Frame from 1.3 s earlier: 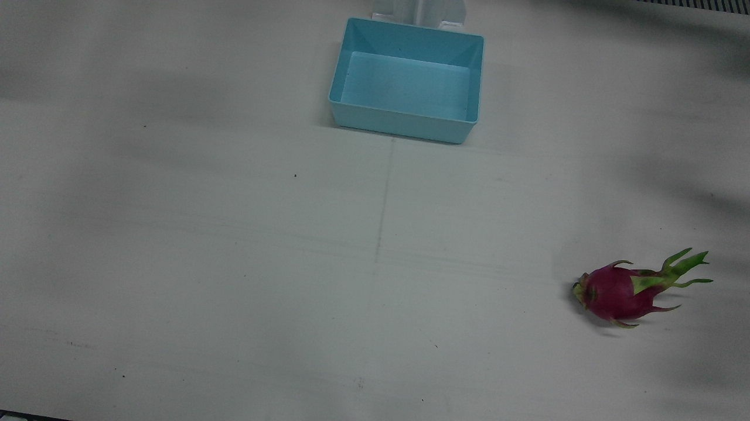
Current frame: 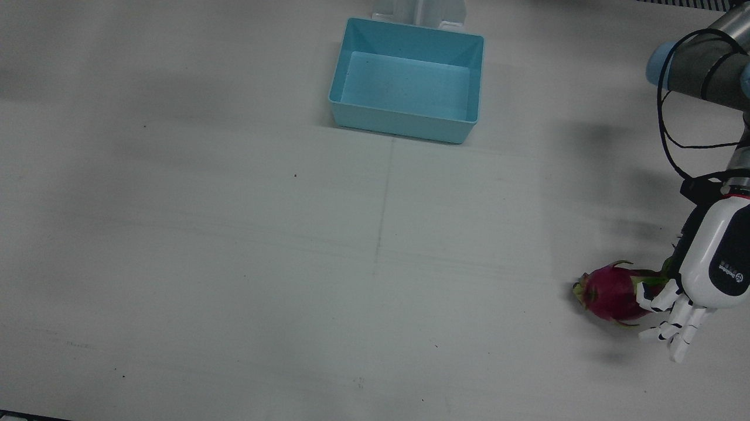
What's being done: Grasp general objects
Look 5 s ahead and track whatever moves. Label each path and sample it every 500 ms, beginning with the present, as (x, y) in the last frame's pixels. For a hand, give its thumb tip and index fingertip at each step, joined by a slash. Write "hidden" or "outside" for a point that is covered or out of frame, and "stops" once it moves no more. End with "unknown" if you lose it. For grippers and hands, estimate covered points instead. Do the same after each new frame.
pink dragon fruit: (627, 291) (627, 291) (627, 291) (628, 289) (631, 282) (634, 275) (634, 266) (633, 257) (607, 229) (552, 178) (496, 128)
white five-fingered robot hand: (641, 284)/(641, 336) (626, 287)/(627, 337) (610, 290)/(613, 339) (600, 289)/(604, 334) (596, 280)/(603, 319) (592, 272)/(602, 305) (592, 267)/(602, 298) (592, 262)/(601, 290) (564, 230)/(570, 255) (505, 167)/(505, 188) (446, 104)/(439, 120)

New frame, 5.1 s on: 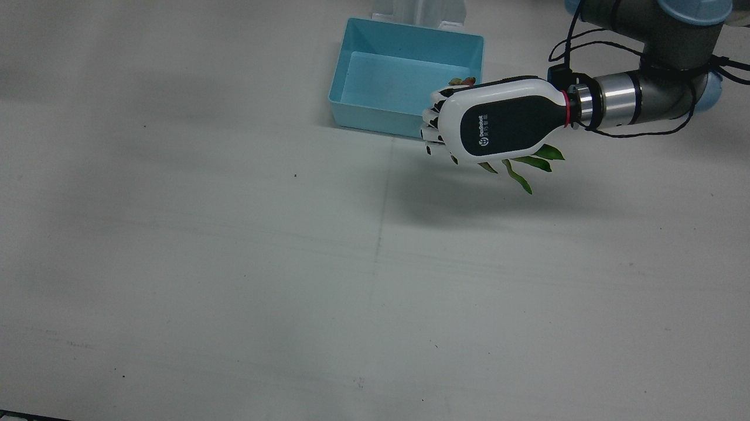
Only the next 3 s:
pink dragon fruit: (490, 122) (465, 87) (440, 52) (427, 38) (426, 53) (406, 67) (388, 78)
white five-fingered robot hand: (439, 97)/(431, 112) (417, 63)/(410, 77) (394, 29)/(388, 42) (383, 13)/(366, 15) (392, 25)/(359, 13) (407, 46)/(393, 48) (421, 64)/(424, 78)

